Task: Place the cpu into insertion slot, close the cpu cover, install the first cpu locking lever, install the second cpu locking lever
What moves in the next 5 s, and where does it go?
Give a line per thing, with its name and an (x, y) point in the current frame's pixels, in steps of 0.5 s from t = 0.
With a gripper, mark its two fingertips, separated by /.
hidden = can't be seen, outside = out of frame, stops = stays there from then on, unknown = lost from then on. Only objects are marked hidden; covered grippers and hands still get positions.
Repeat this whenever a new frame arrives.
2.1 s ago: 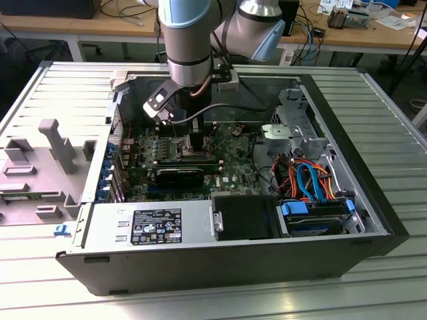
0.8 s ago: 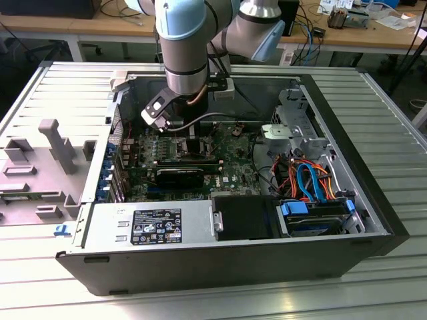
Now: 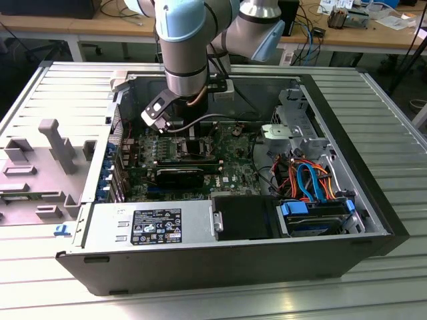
gripper: (195, 156)/(195, 143) (195, 156)/(195, 143) (195, 157)/(195, 143) (195, 157)/(195, 142) (195, 157)/(195, 141) (195, 156)/(195, 140) (195, 155)/(195, 139) (195, 152)/(195, 136) (195, 149)/(195, 140) stops

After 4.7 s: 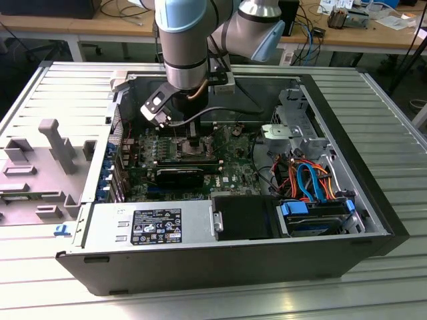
gripper: (195, 145)/(195, 145) (195, 146)/(195, 146) (195, 147)/(195, 147) (194, 148)/(194, 148) (194, 147)/(194, 147) (196, 144)/(196, 144) (200, 144)/(200, 144) (200, 143)/(200, 143) (201, 140)/(201, 140) (201, 136)/(201, 136) (202, 127)/(202, 127)

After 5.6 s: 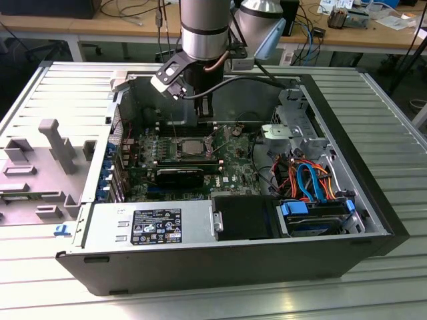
gripper: (202, 128)/(202, 128) (206, 130)/(206, 130) (217, 130)/(217, 130) (228, 131)/(228, 131) (233, 132)/(233, 132) (235, 130)/(235, 130) (235, 128)/(235, 128) (235, 130)/(235, 130) (230, 130)/(230, 130) (226, 131)/(226, 131) (221, 132)/(221, 132)

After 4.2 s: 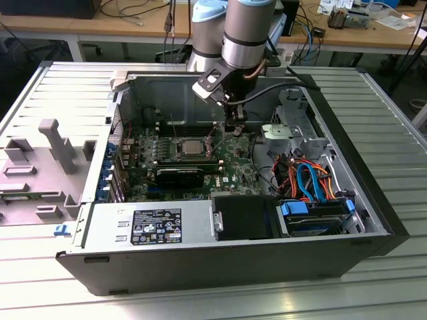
metal CPU socket cover: (216, 137) (212, 137) (208, 137) (205, 137) (197, 142) (193, 145) stops
gripper: (228, 131)/(228, 130) (224, 131)/(224, 131) (219, 133)/(219, 133) (215, 134)/(215, 134) (213, 135)/(212, 135) (207, 137)/(207, 137) (199, 139)/(199, 139) (194, 140)/(194, 140) (190, 143)/(190, 142) (187, 145)/(187, 145) (187, 146)/(187, 146)

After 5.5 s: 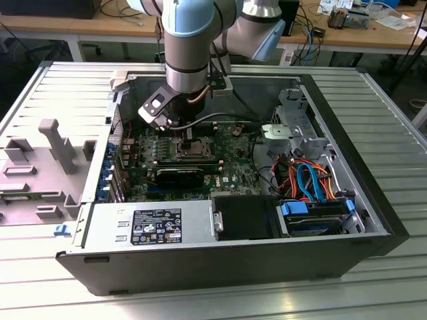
gripper: (186, 148)/(186, 147) (186, 148)/(186, 148) (186, 144)/(186, 144) (188, 144)/(188, 144) (193, 144)/(193, 143) (195, 143)/(195, 142) (195, 139)/(195, 139) stops

